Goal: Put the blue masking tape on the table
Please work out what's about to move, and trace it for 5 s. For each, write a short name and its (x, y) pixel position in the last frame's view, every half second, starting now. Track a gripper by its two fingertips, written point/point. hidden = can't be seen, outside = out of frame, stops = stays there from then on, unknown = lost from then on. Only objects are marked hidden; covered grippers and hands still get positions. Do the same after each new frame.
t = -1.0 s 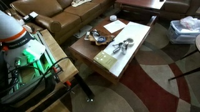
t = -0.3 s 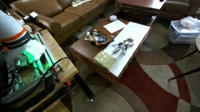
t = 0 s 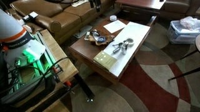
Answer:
blue masking tape roll: (101, 40) (101, 40) (101, 40) (101, 40) (101, 40) (101, 40) (101, 40) (101, 40) (103, 38) (100, 41) (90, 48)
gripper: (99, 12)/(93, 8) (96, 22)/(91, 17) (93, 27)/(88, 22) (93, 34)/(88, 30) (95, 35)/(91, 32) (99, 40)/(98, 36) (101, 41)/(100, 38) (103, 43)/(102, 41) (104, 40)/(103, 40) (102, 43)/(102, 42) (87, 51)/(87, 51)

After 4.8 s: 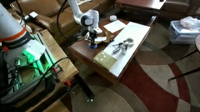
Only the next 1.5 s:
blue masking tape roll: (93, 46) (86, 51) (88, 54) (88, 54)
gripper: (93, 48)/(93, 47) (85, 54)/(85, 53) (86, 54)/(86, 53) (89, 51)/(89, 50)

